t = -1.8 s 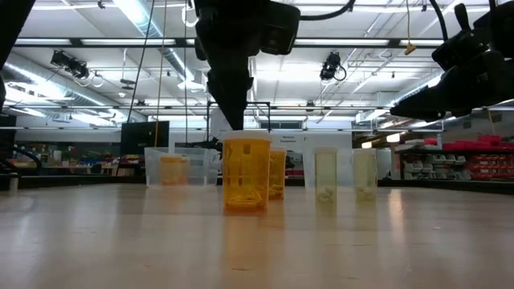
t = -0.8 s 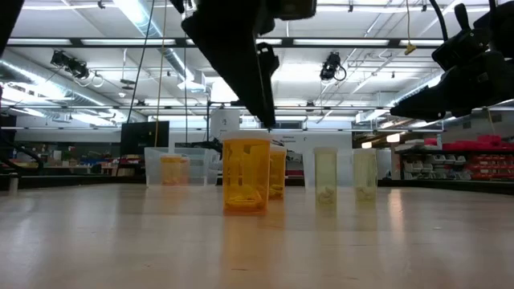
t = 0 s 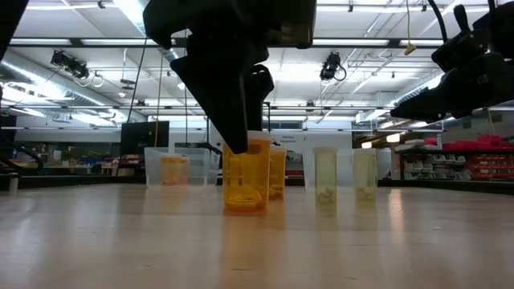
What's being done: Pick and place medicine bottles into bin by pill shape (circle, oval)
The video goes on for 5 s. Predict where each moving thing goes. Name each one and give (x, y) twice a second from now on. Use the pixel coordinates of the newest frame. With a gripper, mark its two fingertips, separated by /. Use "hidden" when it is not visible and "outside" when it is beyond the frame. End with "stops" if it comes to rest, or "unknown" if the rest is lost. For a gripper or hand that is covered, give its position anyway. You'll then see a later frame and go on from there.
large amber pill bottle: (246, 173) (250, 166) (267, 123) (267, 105) (255, 113) (243, 121) (227, 127) (215, 127) (212, 126) (205, 138) (208, 145)
robot's left gripper: (255, 152)/(241, 151) (254, 151)/(244, 151) (269, 108)/(263, 101) (274, 95)/(271, 88) (263, 105)/(261, 101) (248, 111)/(245, 109) (228, 118)/(226, 118) (216, 120)/(217, 121) (211, 116)/(214, 118) (204, 130)/(209, 133) (206, 137)/(212, 140)

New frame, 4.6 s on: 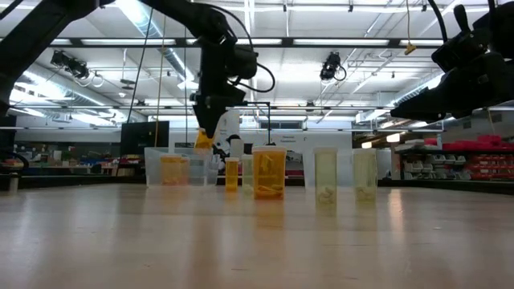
large amber pill bottle: (204, 141) (209, 145) (211, 146) (211, 146) (209, 147) (207, 155) (204, 166) (202, 167) stops
robot's left gripper: (204, 133)/(209, 136) (208, 137)/(214, 140) (210, 137)/(216, 140) (209, 137)/(217, 140) (207, 137)/(214, 141) (195, 153)/(201, 157) (203, 156)/(209, 159) stops

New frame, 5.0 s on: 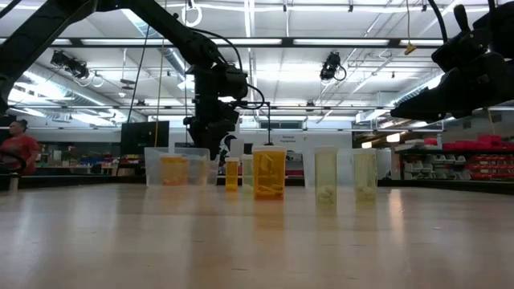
robot's left gripper: (202, 155)/(212, 159) (199, 151)/(208, 155) (199, 138)/(208, 141) (201, 136)/(209, 140) (208, 135)/(216, 138) (215, 134)/(222, 137) (221, 134)/(227, 135) (230, 133)/(237, 132) (239, 131)/(246, 127) (252, 126)/(260, 119) (265, 121)/(272, 111)

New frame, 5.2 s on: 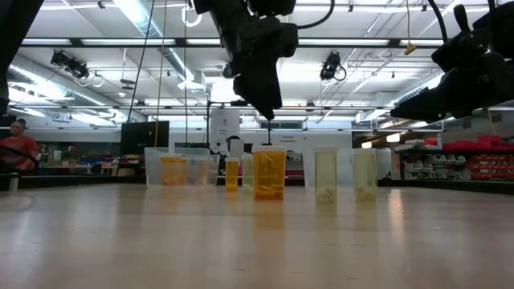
robot's left gripper: (271, 118)/(277, 109) (282, 111)/(288, 99) (290, 120)/(295, 110) (287, 140)/(292, 135) (287, 144)/(290, 141) (282, 146)/(282, 145) (281, 146)/(281, 146) (270, 158)/(268, 162) (271, 159)/(270, 163) (271, 159)/(270, 162) (267, 159)/(266, 161)

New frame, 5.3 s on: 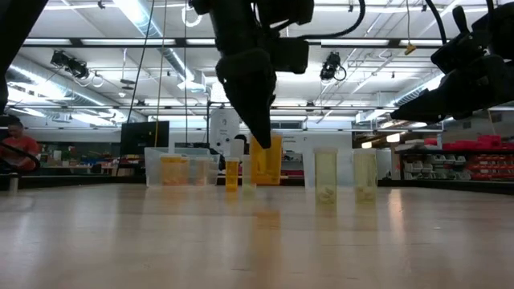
large amber pill bottle: (266, 158) (265, 143) (264, 128) (260, 127) (252, 117) (243, 102) (234, 94) (228, 96) (218, 113) (207, 133) (198, 152)
robot's left gripper: (267, 146)/(266, 147) (281, 113)/(281, 110) (268, 116)/(268, 113) (262, 118)/(262, 117) (251, 112)/(252, 111) (242, 97)/(244, 95) (232, 86)/(236, 84) (226, 91)/(231, 90) (215, 108)/(220, 108) (203, 126)/(208, 127) (195, 144)/(201, 146)

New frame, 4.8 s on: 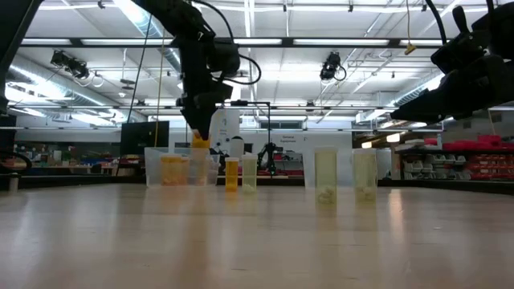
large amber pill bottle: (200, 144) (196, 161) (194, 170) stops
robot's left gripper: (199, 136)/(204, 138) (194, 152)/(200, 154) (192, 160)/(198, 163) (192, 159)/(200, 163) (192, 159)/(200, 163) (196, 152)/(203, 155) (207, 137)/(215, 139) (212, 137)/(220, 137) (216, 137)/(225, 135) (216, 138)/(227, 133) (219, 137)/(231, 132)

